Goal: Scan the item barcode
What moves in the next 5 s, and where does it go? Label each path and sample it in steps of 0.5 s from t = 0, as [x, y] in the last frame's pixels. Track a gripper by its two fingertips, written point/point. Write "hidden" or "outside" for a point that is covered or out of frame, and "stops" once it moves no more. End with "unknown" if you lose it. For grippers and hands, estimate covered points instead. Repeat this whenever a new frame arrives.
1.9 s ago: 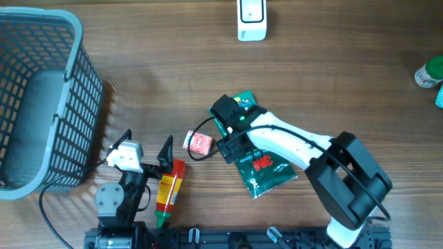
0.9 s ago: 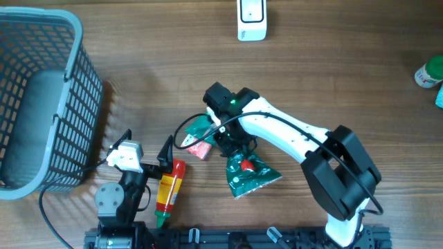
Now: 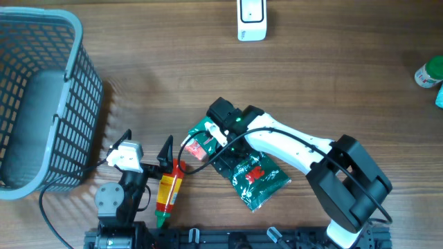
green foil pouch: [240, 160] [240, 158] [238, 160] [241, 166] [235, 153] [227, 145] [223, 154] [214, 133] [210, 121] [223, 164] [220, 157]
robot's right gripper: [218, 171]/[240, 150] [216, 167]/[241, 147] [220, 173]/[246, 156] [234, 167]/[235, 167] [235, 144]/[236, 144] [224, 148]/[224, 148] [223, 168]/[223, 168] [209, 136]/[209, 136] [209, 132]/[209, 132] [224, 177]/[224, 177] [222, 175]/[222, 174]

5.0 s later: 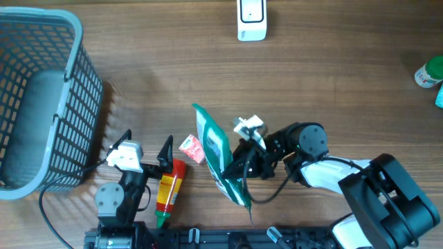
green foil pouch: [220, 158] [217, 144] [221, 140] [235, 134] [260, 133] [284, 111] [280, 73] [263, 40] [261, 39] [309, 59] [385, 80]
robot's right gripper: [223, 175]/[222, 175] [215, 159]/[214, 158] [214, 156]/[214, 156] [235, 136]/[234, 136] [256, 126]/[256, 126] [287, 104]/[288, 104] [275, 85]/[276, 85] [258, 38]/[259, 38] [252, 39]/[253, 39] [313, 63]/[314, 63] [388, 78]/[389, 79]

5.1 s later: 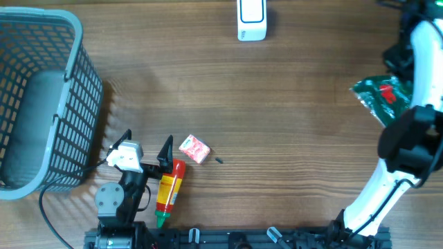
green foil pouch: [400, 84] [429, 115] [435, 125] [437, 136] hidden [437, 136] stops
small pink packet: [195, 149] [195, 149] [195, 149] [195, 149] [195, 149] [195, 149] [195, 149] [195, 149] [194, 151] [204, 147] [224, 159]
robot's right gripper: [404, 80]/[404, 80] outside outside outside [275, 71]/[300, 95] [219, 131]/[234, 143] [195, 145]/[210, 156] [199, 141]/[213, 153] [197, 150]/[207, 158] [204, 152]/[205, 153] [234, 160]/[235, 161]

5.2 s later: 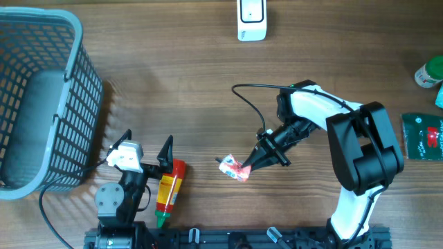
small pink packet: [235, 168] [243, 178] [249, 186] [252, 199] [243, 176] [237, 149] [249, 135] [278, 97] [278, 49] hidden hidden
robot's right gripper: [244, 169]/[245, 170] [253, 179]/[254, 180] [256, 181]/[257, 182] [265, 204]/[267, 205] [250, 178]/[250, 179] [247, 155]/[247, 157] [249, 128]/[249, 129] [304, 96]/[305, 96] [283, 58]/[283, 58] [267, 18]/[267, 18] outside

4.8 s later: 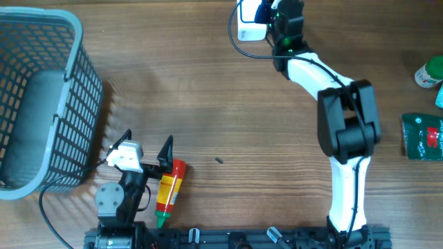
small pink packet: hidden [259, 5] [286, 3] hidden [417, 92] [418, 92] hidden [418, 92] stops
robot's left gripper: [132, 132]/[167, 137] [132, 132]/[167, 137] [132, 132]/[167, 137] [132, 132]/[167, 137] [132, 132]/[167, 137] [132, 132]/[167, 137] [132, 132]/[167, 137] [128, 125]/[164, 132] [111, 121]/[157, 139] [63, 148]/[125, 160] [58, 152]/[120, 160]
robot's right gripper: outside [265, 2]/[266, 2] [308, 11]/[309, 11] [406, 73]/[407, 74] [407, 70]/[428, 96] [347, 14]/[368, 38] [290, 75]/[316, 91] [287, 101]/[320, 112] [253, 123]/[280, 138] [186, 162]/[216, 167] [160, 164]/[191, 167]

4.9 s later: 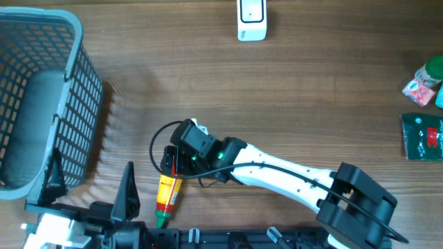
red sauce bottle with green cap: [169, 190] [172, 192] [179, 192] [214, 148] [245, 128] [253, 125] [258, 123] stops
robot's left gripper: [58, 152]/[120, 162] [50, 154]/[110, 156] [58, 154]/[116, 156] [74, 155]/[126, 157] [115, 132]/[154, 135] [127, 139]/[162, 140] [132, 144]/[165, 144] [132, 144]/[165, 144] [107, 147]/[142, 139] [100, 139]/[137, 131] [126, 129]/[163, 137]
robot's right gripper: [162, 164]/[193, 167] [159, 175]/[191, 175] [173, 174]/[195, 175] [213, 131]/[232, 139] [252, 109]/[269, 119] [254, 100]/[280, 115] [250, 104]/[277, 117] [249, 117]/[274, 125] [252, 119]/[273, 125] [252, 119]/[273, 125] [255, 121]/[271, 128]

